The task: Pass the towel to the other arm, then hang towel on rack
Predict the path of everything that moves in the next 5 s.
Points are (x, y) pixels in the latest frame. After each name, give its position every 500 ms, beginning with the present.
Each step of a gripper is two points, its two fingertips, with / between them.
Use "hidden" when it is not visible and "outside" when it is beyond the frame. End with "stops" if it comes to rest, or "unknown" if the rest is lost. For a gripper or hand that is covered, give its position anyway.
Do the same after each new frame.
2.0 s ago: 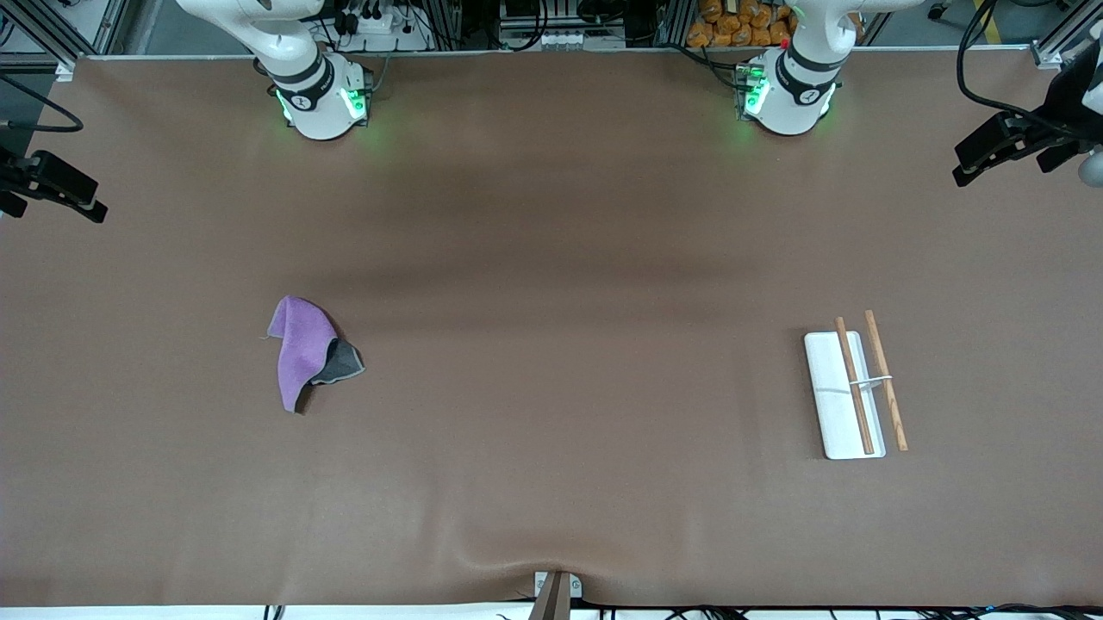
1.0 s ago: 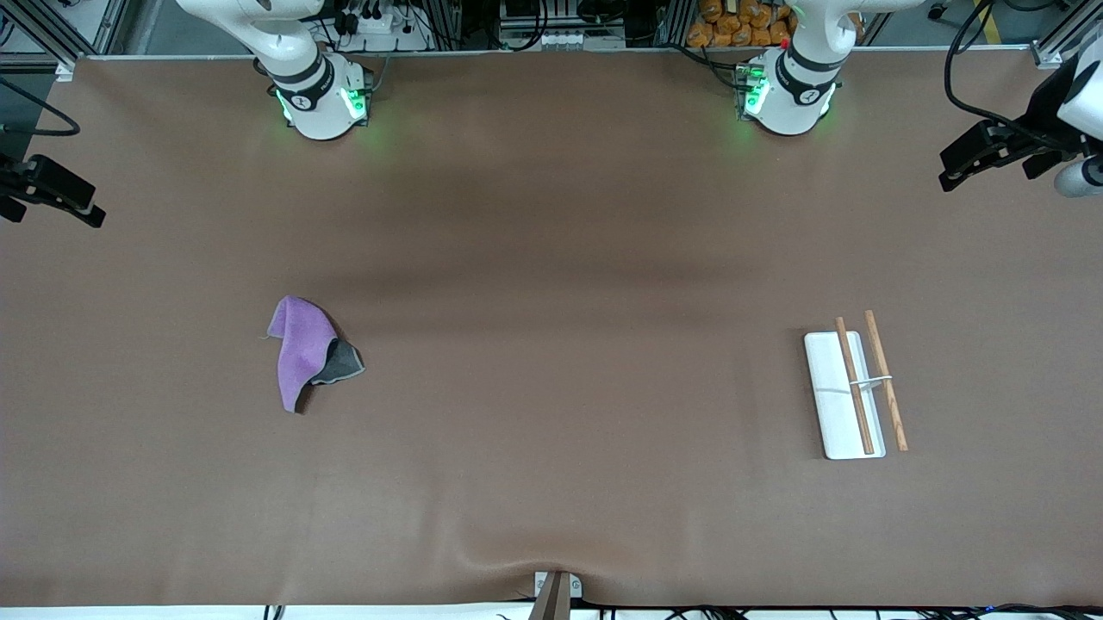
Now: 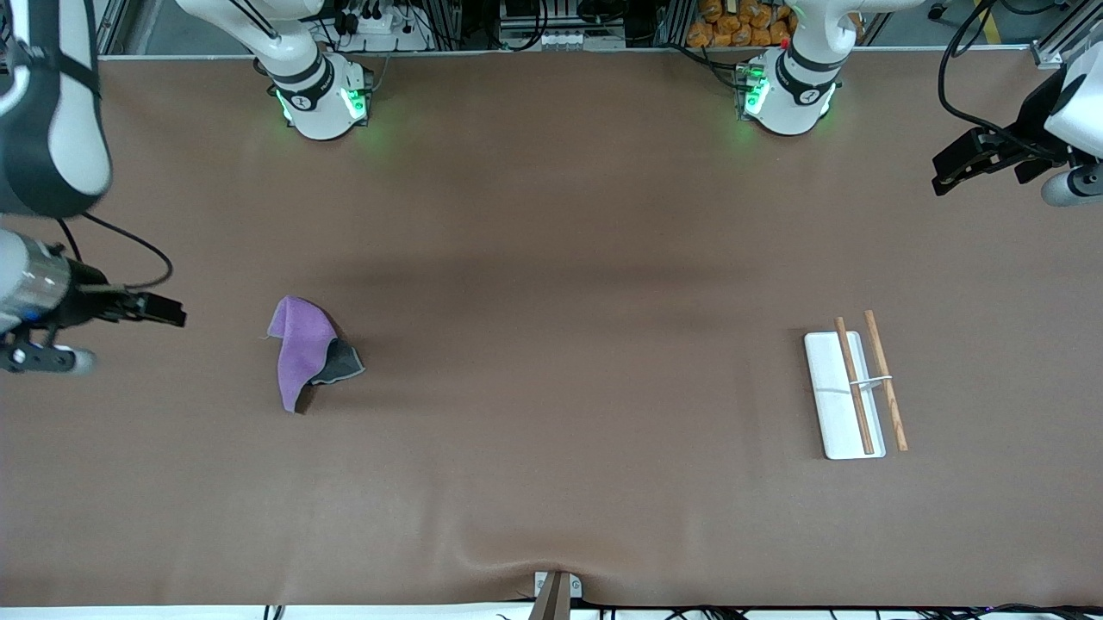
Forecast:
purple and grey towel: (310, 350) (310, 350) (310, 350) (310, 350) (310, 350) (310, 350) (310, 350) (313, 358) (319, 371) (386, 356) (455, 339)
robot's left gripper: (939, 189)/(1014, 177) (939, 189)/(1015, 177) (941, 189)/(1017, 177) (943, 190)/(1019, 177) (943, 190)/(1018, 177) (940, 190)/(1015, 178) (939, 190)/(1014, 178) (939, 190)/(1014, 178) (937, 194)/(1011, 181) (908, 226)/(973, 208) (847, 262)/(890, 229)
robot's right gripper: (119, 314)/(180, 318) (168, 355)/(222, 358) (206, 368)/(256, 371) (248, 379)/(293, 383) (259, 382)/(302, 386) (272, 381)/(306, 384) (293, 383)/(294, 383) (290, 392)/(291, 392) (310, 377)/(311, 377) (379, 343)/(380, 343) (444, 311)/(445, 311)

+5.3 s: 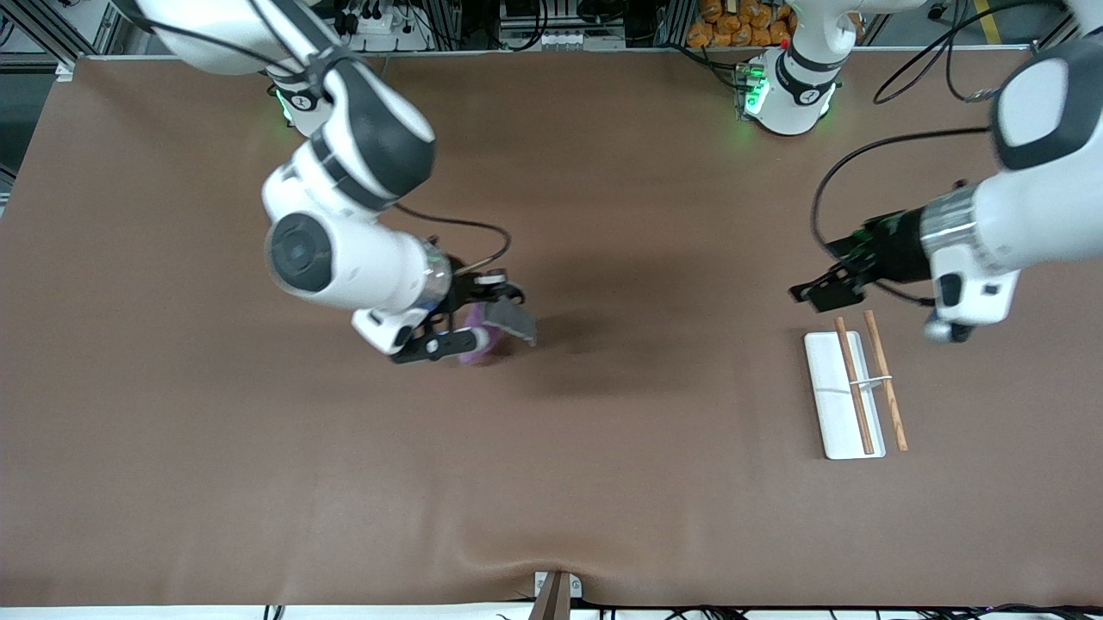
purple and grey towel: (495, 329) (533, 318) (566, 311) (581, 311) (590, 301) (593, 306) (593, 305) (612, 311) (675, 324) (769, 342) (829, 362)
robot's left gripper: (793, 295)/(826, 253) (731, 316)/(754, 266) (656, 324)/(679, 275) (624, 311)/(644, 257) (622, 300)/(640, 249) (609, 289)/(618, 255) (608, 276)/(609, 273) (618, 284)/(618, 283) (699, 300)/(700, 299) (802, 326)/(802, 326) (856, 340)/(857, 339)
robot's right gripper: (496, 294)/(497, 294) (535, 288)/(537, 288) (563, 285)/(565, 285) (602, 275)/(603, 275) (605, 272)/(606, 273) (605, 273)/(606, 273) (605, 273)/(606, 273) (594, 281)/(605, 281) (509, 313)/(554, 318) (326, 336)/(383, 336) (152, 320)/(217, 314)

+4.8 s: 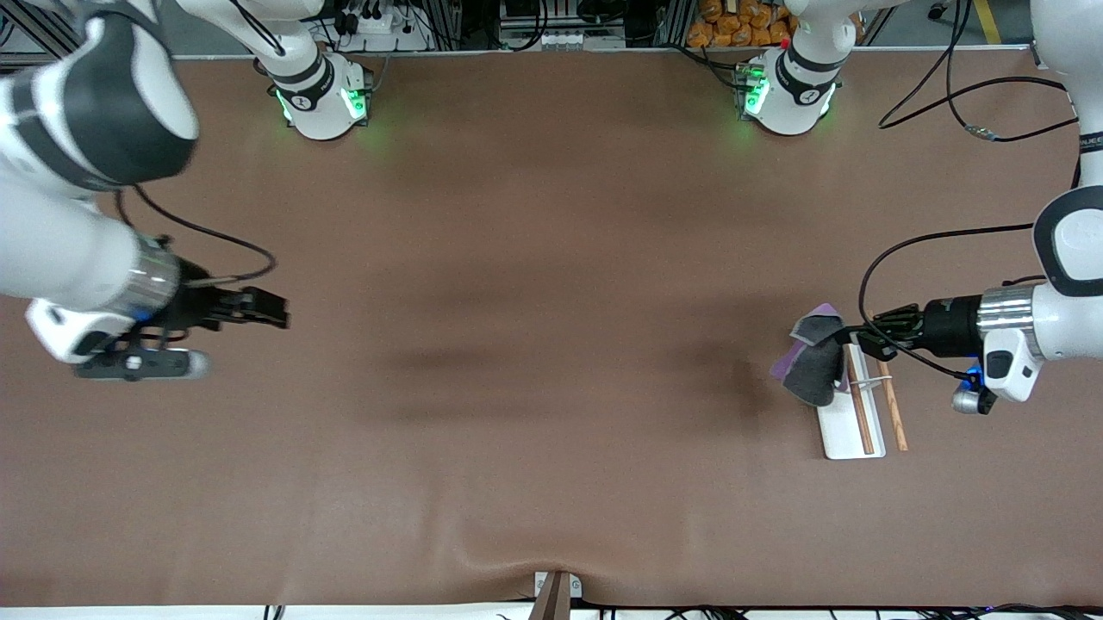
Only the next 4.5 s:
purple and grey towel: (812, 356) (846, 364) (860, 366) (867, 367) (873, 368) (858, 375) stops
robot's left gripper: (836, 336)/(837, 335) (886, 343)/(887, 342) (923, 343)/(924, 343) (930, 347)/(930, 347) (940, 350)/(941, 350) (935, 355)/(948, 351) (962, 354)/(992, 348) (959, 311)/(1016, 307) (974, 269)/(1039, 266) (959, 242)/(1028, 242)
robot's right gripper: (225, 324)/(288, 322) (50, 284)/(121, 280) (9, 223)/(84, 223) (32, 219)/(102, 219) (33, 199)/(103, 203) (35, 195)/(104, 204) (29, 196)/(97, 206) (21, 195)/(89, 206) stops

